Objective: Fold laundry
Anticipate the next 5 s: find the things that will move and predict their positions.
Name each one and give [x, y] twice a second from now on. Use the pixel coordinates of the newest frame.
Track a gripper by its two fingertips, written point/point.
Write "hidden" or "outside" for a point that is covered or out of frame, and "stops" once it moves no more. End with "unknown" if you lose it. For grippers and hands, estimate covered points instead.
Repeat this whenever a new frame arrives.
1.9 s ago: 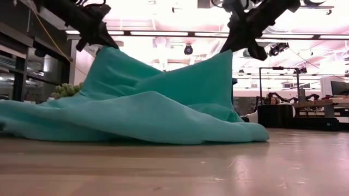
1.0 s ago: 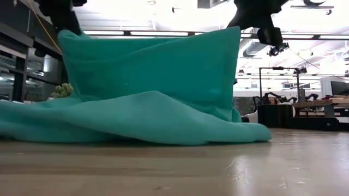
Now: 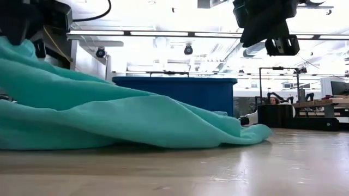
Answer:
teal shorts: [106, 110] [100, 109] [96, 108] [98, 112] [100, 116] [101, 119] stops
left gripper: [18, 45]/[15, 45] [25, 31]/[22, 31] [14, 21]/[8, 21] [14, 39]/[6, 39] [14, 57]/[4, 57] [68, 77]/[58, 76] [75, 96]/[62, 96] [76, 111]/[64, 111] [76, 113]/[65, 113] [75, 114]/[66, 114] [74, 115]/[68, 115]
right gripper: [240, 42]/[243, 47] [249, 51]/[252, 57] [257, 59]/[260, 64] [251, 62]/[255, 67] [246, 65]/[250, 69] [214, 68]/[218, 72] [211, 84]/[217, 92] [199, 103]/[207, 110] [202, 109]/[209, 113] [205, 114]/[210, 117] [210, 117]/[214, 119]

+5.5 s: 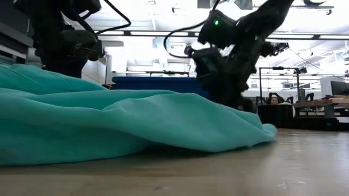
teal shorts: [104, 119] [118, 119] [133, 118] [147, 117] [150, 118] [152, 119] [154, 119] [156, 118] [159, 118] [161, 119] [158, 118]
left gripper: [73, 115]/[69, 115] [74, 109]/[71, 109] [75, 104]/[72, 104] [76, 98]/[73, 98] [82, 109]/[79, 109] [89, 120]/[85, 120] [93, 125]/[90, 125] [97, 126]/[94, 126] [107, 125]/[104, 125] [116, 121]/[113, 122] [89, 105]/[82, 106]
right gripper: [215, 119]/[218, 120] [230, 113]/[233, 113] [245, 106]/[249, 107] [260, 100]/[264, 101] [294, 97]/[299, 98] [329, 94]/[334, 95] [299, 102]/[306, 103] [227, 119]/[234, 119] [203, 125]/[208, 125] [227, 118]/[234, 119] [217, 100]/[223, 101]

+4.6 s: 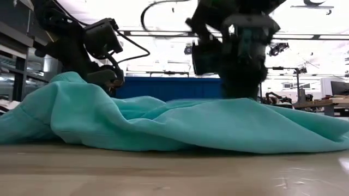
teal shorts: [161, 120] [157, 118] [153, 117] [153, 117] [152, 117] [131, 103] [126, 102] [125, 103] [126, 106] [120, 99] [115, 101]
left gripper: [118, 120]/[115, 121] [82, 102]/[74, 102] [46, 83]/[34, 83] [46, 99]/[32, 99] [36, 102]/[32, 102] [41, 46]/[37, 46] [31, 55]/[27, 55] [35, 60]/[31, 60] [50, 63]/[47, 63] outside outside
right gripper: [233, 117]/[241, 117] [213, 95]/[218, 97] [193, 74]/[196, 77] [197, 77]/[200, 80] [199, 78]/[203, 82] [211, 81]/[215, 84] [240, 43]/[247, 44] [227, 25]/[231, 30] [120, 52]/[127, 59] [101, 105]/[107, 109] [104, 129]/[109, 131]

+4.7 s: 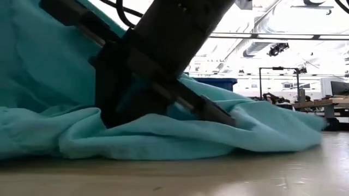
teal shorts: [117, 95] [114, 104] [112, 111] [112, 110] [112, 110] [112, 110] [112, 111] [118, 117] [159, 118] [186, 116] [187, 116]
left gripper: outside outside [3, 93]/[0, 94] outside [33, 49]/[14, 49] [50, 77]/[32, 77] [59, 102]/[47, 103] [51, 119]/[44, 119] [90, 122]/[86, 122] [126, 108]/[118, 109] [93, 95]/[82, 94]
right gripper: [104, 128]/[109, 131] [105, 129]/[110, 131] [101, 118]/[106, 120] [82, 62]/[88, 66] outside [236, 9]/[240, 11] [232, 29]/[237, 32] [233, 80]/[239, 83] [255, 121]/[261, 123] [286, 122]/[291, 123] [284, 87]/[290, 89]

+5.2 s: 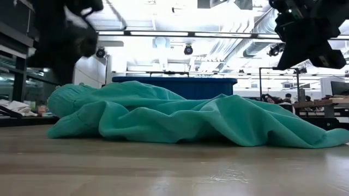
teal shorts: [187, 116] [187, 116] [188, 116] [189, 116] [189, 116] [189, 116] [189, 116] [215, 112] [249, 107] [282, 103] [292, 100]
left gripper: [70, 92]/[57, 90] [73, 107]/[62, 107] [76, 123]/[68, 125] [76, 126]/[69, 128] [76, 126]/[69, 128] [76, 126]/[69, 128] [74, 127]/[70, 128] [99, 128]/[96, 130] [132, 129]/[129, 131] [165, 131]/[162, 133] [186, 129]/[182, 131]
right gripper: [275, 68]/[281, 70] [278, 64]/[284, 67] [281, 61]/[286, 64] [296, 92]/[315, 93] [293, 117]/[323, 125] [280, 122]/[300, 131] [268, 113]/[274, 116] [269, 94]/[272, 97] [272, 74]/[276, 76] [276, 54]/[280, 55] [270, 49]/[274, 51]

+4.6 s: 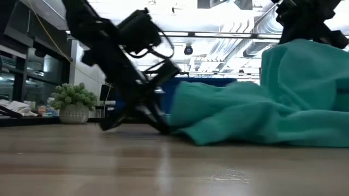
teal shorts: [289, 102] [293, 100] [296, 98] [297, 94] [297, 89] [296, 94] [293, 100] [292, 100] [288, 100] [288, 100] [289, 97]
left gripper: [172, 131]/[168, 133] [189, 128]/[186, 131] [206, 126]/[203, 128] [211, 125]/[208, 128] [207, 126]/[204, 129] [206, 124]/[202, 127] [202, 120]/[197, 123] [174, 78]/[170, 80] [164, 73]/[160, 75] stops
right gripper: [277, 50]/[281, 51] [269, 49]/[272, 51] [260, 48]/[264, 50] [250, 34]/[259, 37] [238, 10]/[256, 16] [255, 28]/[268, 30] [287, 45]/[294, 50] [257, 67]/[266, 70] [217, 61]/[222, 63] [268, 63]/[273, 64] [266, 40]/[271, 40]

